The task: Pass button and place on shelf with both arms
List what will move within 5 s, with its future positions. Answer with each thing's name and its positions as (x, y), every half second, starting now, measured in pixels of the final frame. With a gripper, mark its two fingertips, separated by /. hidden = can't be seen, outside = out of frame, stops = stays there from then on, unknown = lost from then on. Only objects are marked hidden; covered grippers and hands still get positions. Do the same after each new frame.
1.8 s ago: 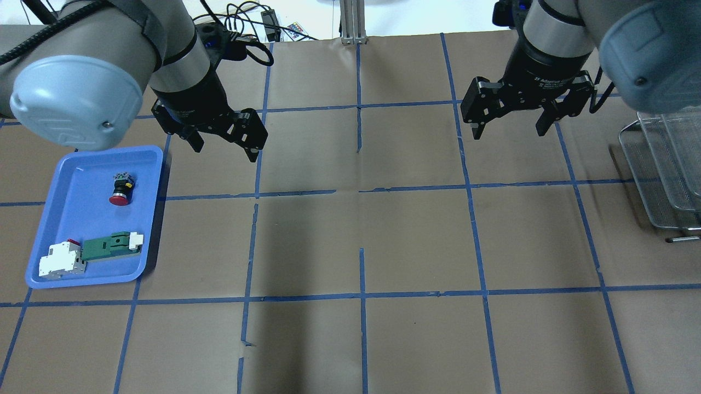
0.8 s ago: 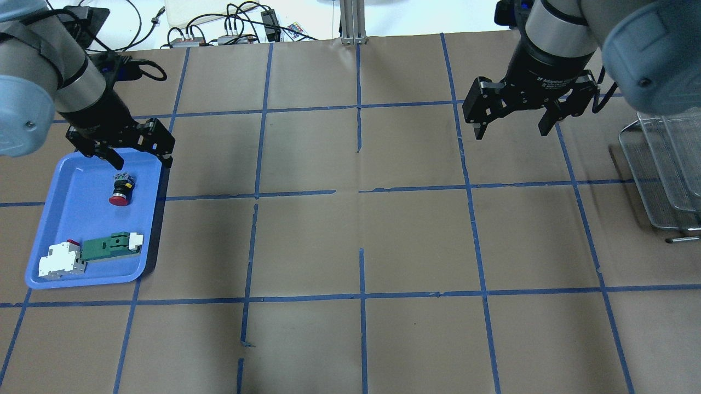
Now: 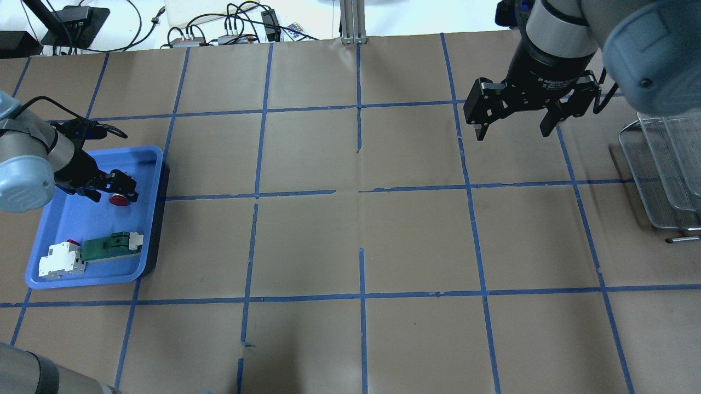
red push button: (122, 189) (122, 189) (120, 180) (119, 170) (152, 145) (242, 119) (330, 108) (406, 96) (455, 88) (474, 88) (475, 89)
robot's left gripper: (100, 198)/(135, 197) (104, 203)/(137, 202) (111, 206)/(135, 205) (109, 194)/(124, 196) (137, 161)/(150, 168) (226, 128)/(235, 140) (317, 119)/(321, 134) (395, 100)/(396, 120) (444, 97)/(443, 119) (456, 95)/(455, 118) (457, 97)/(456, 120)
robot's right gripper: (482, 136)/(542, 132) (482, 135)/(541, 131) (478, 134)/(538, 131) (468, 131)/(526, 130) (488, 119)/(541, 107) (492, 127)/(522, 91) (487, 146)/(502, 104) (500, 144)/(495, 95) (516, 141)/(499, 88) (532, 130)/(520, 76) (515, 113)/(509, 59)

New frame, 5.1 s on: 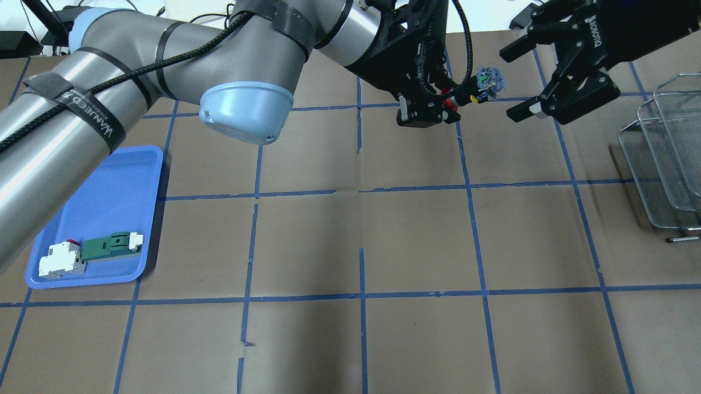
red push button: (475, 89) (478, 88) (482, 87) (482, 88) (481, 90) (480, 89) (484, 92) (554, 95) (658, 98) hidden hidden
robot's left gripper: (457, 96)/(456, 120) (459, 97)/(458, 120) (462, 96)/(461, 120) (462, 96)/(461, 121) (462, 96)/(461, 120) (461, 91)/(460, 119) (433, 66)/(432, 123) (323, 55)/(334, 108) (233, 61)/(261, 106) (198, 82)/(243, 111) (190, 110)/(246, 118)
robot's right gripper: (509, 115)/(503, 60) (505, 119)/(495, 63) (505, 117)/(495, 60) (505, 116)/(495, 60) (497, 106)/(492, 72) (496, 100)/(492, 75) (501, 101)/(497, 76) (566, 97)/(565, 77) (676, 93)/(674, 75) outside outside

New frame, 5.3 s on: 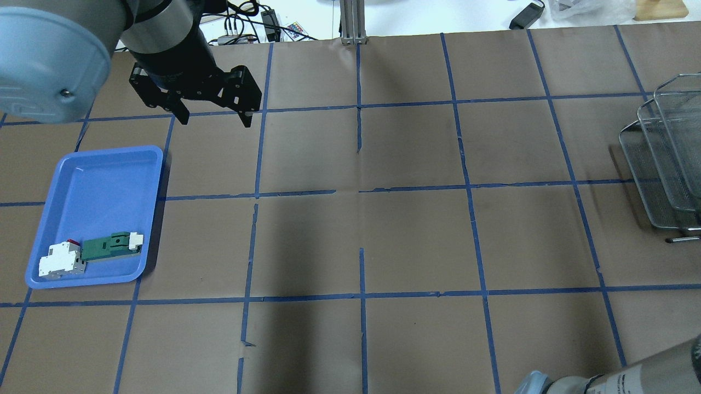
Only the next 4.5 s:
robot's right gripper: outside outside outside outside (604, 98)/(619, 60) (499, 107)/(537, 73) (499, 91)/(554, 73) (501, 98)/(561, 90) (499, 98)/(561, 93) (487, 97)/(547, 96)

